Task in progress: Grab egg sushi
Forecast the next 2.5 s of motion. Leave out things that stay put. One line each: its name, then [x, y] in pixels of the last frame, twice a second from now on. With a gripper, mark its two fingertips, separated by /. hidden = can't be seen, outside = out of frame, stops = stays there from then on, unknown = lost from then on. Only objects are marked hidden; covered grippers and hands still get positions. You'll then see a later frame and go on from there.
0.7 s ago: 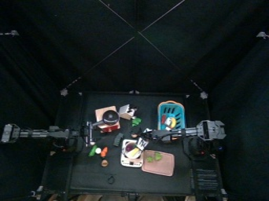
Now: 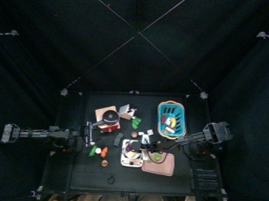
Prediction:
robot's right gripper: [134, 150]/[135, 143] [132, 154]/[132, 144] [132, 151]/[133, 140] [133, 154]/[130, 144] [134, 155]/[132, 146] [135, 155]/[132, 147]

